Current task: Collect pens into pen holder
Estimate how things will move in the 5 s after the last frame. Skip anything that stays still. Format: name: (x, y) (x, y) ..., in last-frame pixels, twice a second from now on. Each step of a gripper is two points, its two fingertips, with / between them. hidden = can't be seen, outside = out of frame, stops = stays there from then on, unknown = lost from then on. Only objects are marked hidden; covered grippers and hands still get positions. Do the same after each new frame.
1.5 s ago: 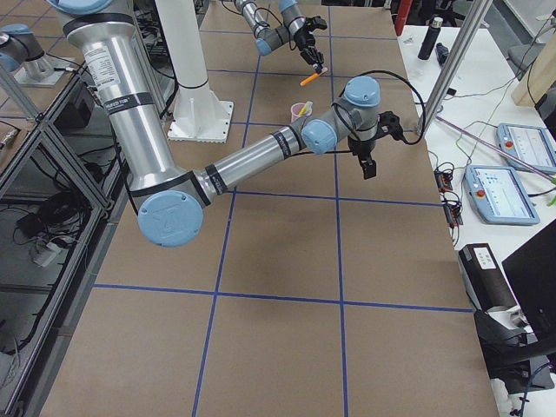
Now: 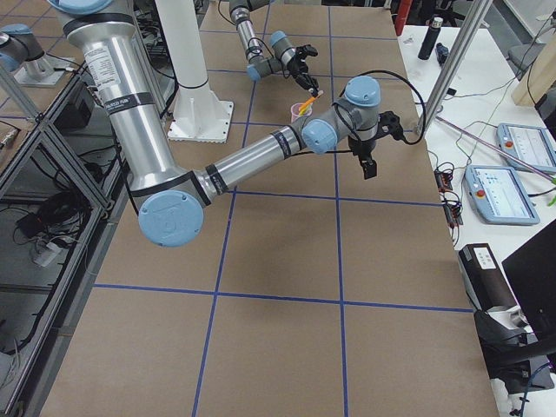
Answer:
orange pen: (310, 102) (307, 106) (303, 113) stops
robot's left gripper: (319, 98)/(317, 97) (320, 97)/(314, 96) (322, 94)/(311, 93) (327, 85)/(316, 86) (336, 56)/(329, 59) (335, 32)/(327, 37) (331, 11)/(325, 17) outside outside outside outside
robot's right gripper: (357, 155)/(368, 177) (357, 155)/(368, 177) (358, 156)/(368, 177) (362, 163)/(371, 186) (354, 206)/(363, 232) (333, 255)/(341, 284) (313, 288)/(317, 320) (309, 292)/(311, 324) (308, 292)/(311, 324) (311, 290)/(314, 322) (312, 289)/(315, 321)

